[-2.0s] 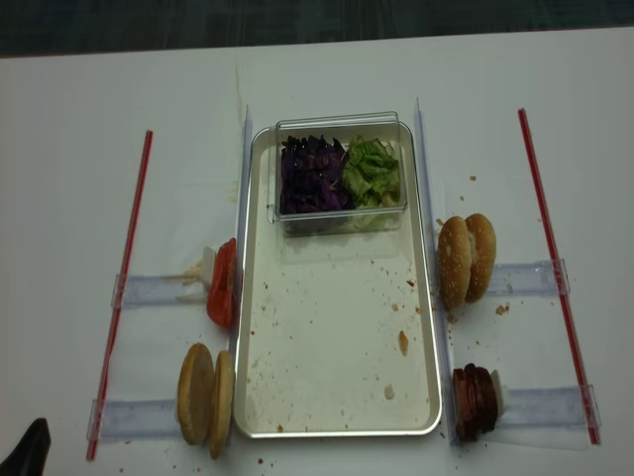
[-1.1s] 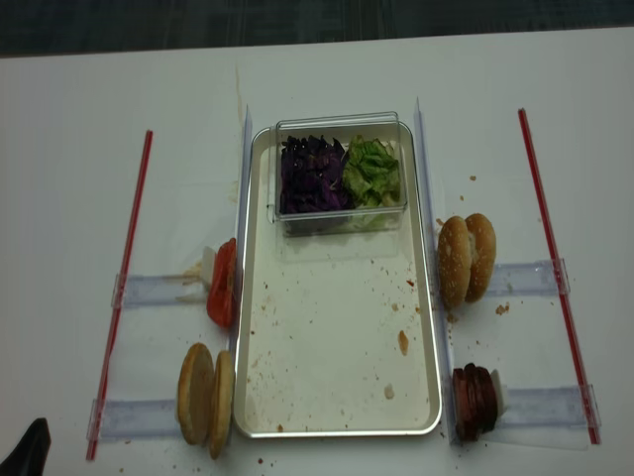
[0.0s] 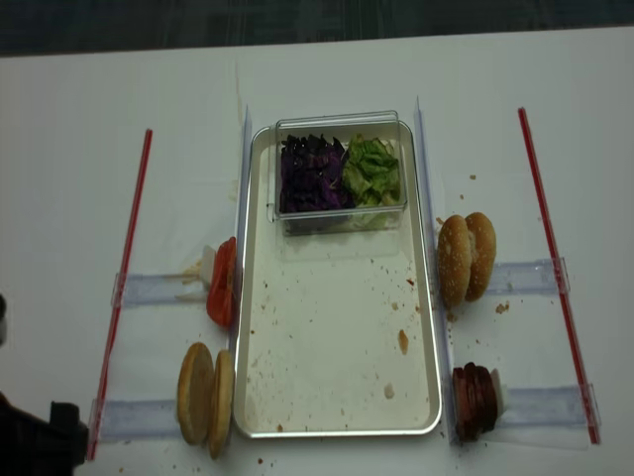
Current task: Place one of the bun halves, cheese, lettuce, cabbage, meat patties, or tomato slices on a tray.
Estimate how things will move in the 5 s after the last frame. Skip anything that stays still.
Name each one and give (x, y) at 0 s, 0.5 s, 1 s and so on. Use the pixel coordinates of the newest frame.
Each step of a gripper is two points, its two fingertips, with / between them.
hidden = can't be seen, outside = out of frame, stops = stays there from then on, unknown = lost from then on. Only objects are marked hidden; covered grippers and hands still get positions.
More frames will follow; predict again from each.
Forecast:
plain bun half: (222, 404) (222, 404) (222, 404) (222, 404) (222, 404) (222, 404) (222, 404) (222, 404) (217, 403) (211, 399) (224, 377)
robot's left gripper: outside/(17, 441) outside/(33, 448) outside/(44, 439) outside/(47, 368) (85, 356)/(163, 365) (185, 394)/(265, 412) (206, 398)/(277, 410) (201, 397)/(253, 409) (200, 395)/(221, 400) (201, 395)/(213, 398) (202, 365)/(214, 367)

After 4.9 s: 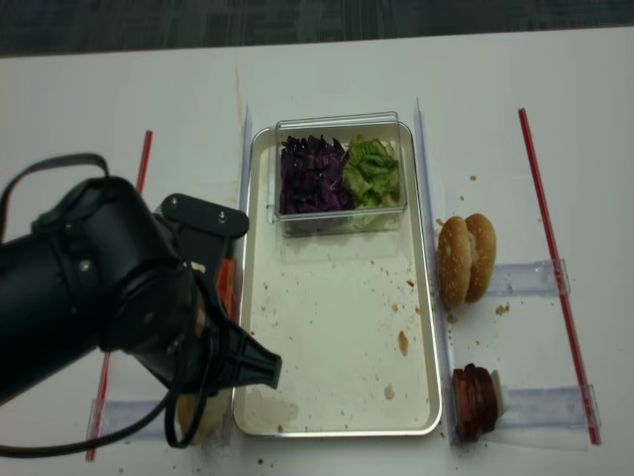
plain bun half: (210, 384) (298, 340) (335, 316) (332, 309) (346, 308) (352, 316) (363, 326) (369, 331) stops
robot's left gripper: (202, 369)/(214, 372) (302, 339)/(314, 340) (377, 303)/(388, 303) (352, 305)/(362, 304) (362, 306)/(372, 306) (367, 307)/(376, 306) (341, 307)/(388, 303) (337, 297)/(387, 294) (348, 272)/(401, 270) (351, 265)/(405, 266) (212, 267)/(267, 279)

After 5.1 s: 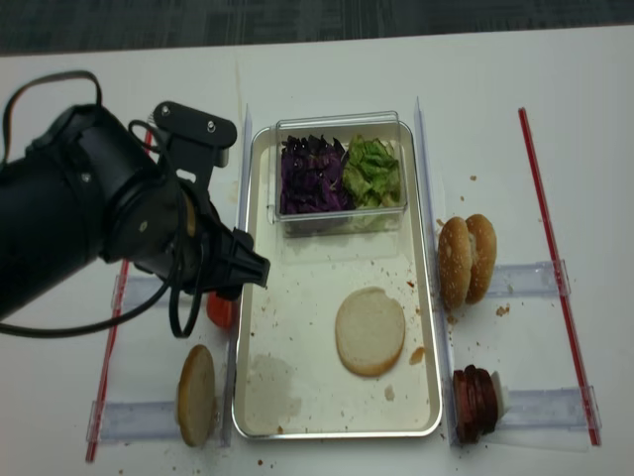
robot's left gripper: (178, 261)/(234, 274) (76, 258)/(134, 259) (10, 263)/(68, 259) outside/(47, 325) outside/(13, 431) outside outside outside stops

